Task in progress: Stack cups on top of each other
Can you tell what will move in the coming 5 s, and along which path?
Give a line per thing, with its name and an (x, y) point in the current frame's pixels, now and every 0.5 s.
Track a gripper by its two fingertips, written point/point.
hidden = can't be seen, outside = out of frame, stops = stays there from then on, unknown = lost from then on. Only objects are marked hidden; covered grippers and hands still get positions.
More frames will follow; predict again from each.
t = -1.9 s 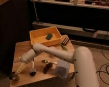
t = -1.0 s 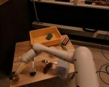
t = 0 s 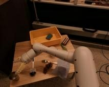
robot's right gripper: (15, 73)/(12, 63) (14, 73)/(13, 62) (10, 74)/(7, 60) (11, 74)/(9, 61) (13, 73)/(14, 59) (12, 73)/(18, 60) (11, 71)/(21, 58) (14, 69)/(25, 58) (14, 69)/(26, 58) (16, 65)/(30, 57) (15, 65)/(30, 57)

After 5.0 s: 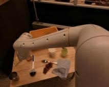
metal cup: (14, 76) (14, 76) (14, 76) (14, 76) (14, 76) (14, 76) (14, 76) (14, 75) (13, 70) (18, 63) (27, 56)
robot's right gripper: (15, 65)/(30, 57) (18, 62)/(33, 58) (17, 65)/(31, 60) (14, 72)/(28, 66) (12, 75)/(26, 68) (11, 75)/(25, 68) (14, 74)/(23, 70) (14, 72)/(16, 71) (9, 69)/(10, 69) (20, 60)/(21, 59) (29, 55)/(30, 54)

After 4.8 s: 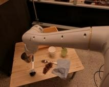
metal cup: (26, 57) (29, 53) (32, 49) (43, 40) (55, 33) (61, 33) (65, 34) (67, 37) (67, 42) (66, 45) (66, 47)
robot's right gripper: (29, 55)/(30, 54) (29, 54)/(30, 54) (33, 49)/(34, 49) (46, 38)/(47, 38) (59, 31)/(60, 31) (68, 31)/(69, 32) (70, 33)/(70, 33) (70, 37)/(71, 37) (70, 41)/(71, 41) (70, 44)/(70, 44) (69, 45)/(69, 46)

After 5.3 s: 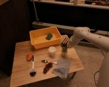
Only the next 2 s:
metal cup: (65, 48) (65, 49) (65, 51) (66, 53) (65, 53)
robot's right gripper: (67, 46)/(68, 47) (66, 47)/(68, 48) (63, 48)/(72, 51) (62, 47)/(72, 51) (63, 47)/(73, 50)

